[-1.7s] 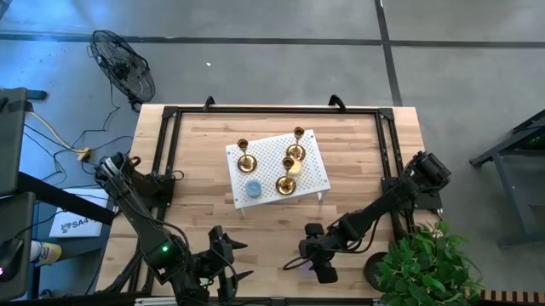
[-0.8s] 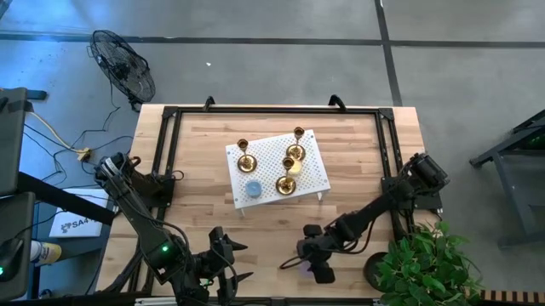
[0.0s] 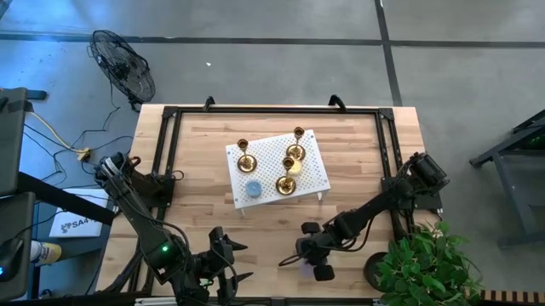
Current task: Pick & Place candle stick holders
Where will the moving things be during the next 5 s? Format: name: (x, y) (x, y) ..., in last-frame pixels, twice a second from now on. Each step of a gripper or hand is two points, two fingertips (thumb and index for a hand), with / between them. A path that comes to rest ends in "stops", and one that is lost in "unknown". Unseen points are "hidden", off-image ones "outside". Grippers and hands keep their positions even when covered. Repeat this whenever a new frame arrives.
purple glass candle holder: (307, 269) (307, 267) (312, 256) (312, 209) (314, 180) stops
robot's left gripper: (248, 248)/(253, 273) (248, 249)/(253, 274) (248, 249)/(253, 274) (248, 249)/(253, 274) (248, 249)/(253, 274) (248, 249)/(253, 274) (248, 249)/(253, 274) (248, 250)/(252, 275) (250, 247)/(254, 273) (259, 230)/(265, 253) (249, 233)/(249, 234)
robot's right gripper: (306, 263)/(305, 258) (303, 262)/(303, 262) (303, 250)/(303, 250) (311, 190)/(311, 190) (314, 171)/(314, 171) (315, 173)/(315, 173) (315, 174)/(316, 172) (311, 171)/(313, 167) (344, 180)/(343, 177) (373, 182)/(373, 182) (395, 209)/(395, 209)

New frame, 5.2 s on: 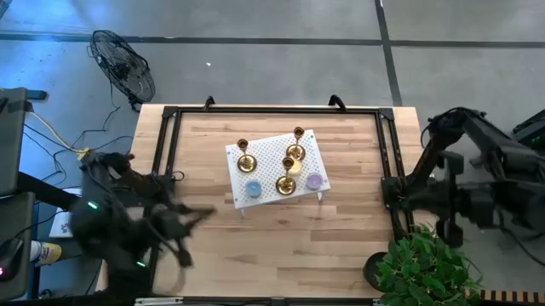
robot's left gripper: (220, 210)/(220, 210) (182, 134)/(182, 134) (179, 140)/(179, 140) (192, 191)/(192, 191) (193, 216)/(193, 216) (197, 225)/(197, 225) (197, 226)/(197, 226) (197, 226)/(197, 226) (202, 219)/(202, 219) (208, 212)/(208, 212) (211, 209)/(211, 209)
robot's right gripper: (404, 202)/(404, 202) (402, 151)/(402, 151) (396, 132)/(396, 132) (387, 147)/(387, 147) (384, 172)/(384, 172) (375, 202)/(375, 202) (369, 216)/(369, 216) (366, 217)/(366, 217) (354, 208)/(354, 208) (342, 195)/(342, 195) (340, 184)/(340, 184)

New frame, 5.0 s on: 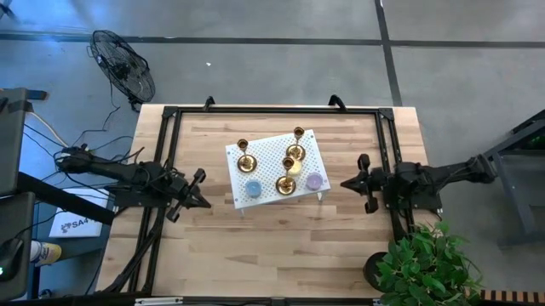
robot's left gripper: (211, 209)/(211, 209) (211, 209)/(211, 209) (214, 205)/(214, 205) (217, 192)/(217, 192) (221, 178)/(221, 178) (217, 180)/(217, 180) (215, 183)/(215, 183) (217, 187)/(217, 187) stops

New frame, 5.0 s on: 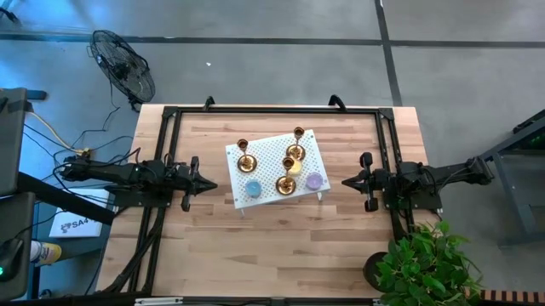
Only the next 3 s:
human hand: outside outside outside (1, 268)/(20, 252) (0, 254)/(19, 247) stops

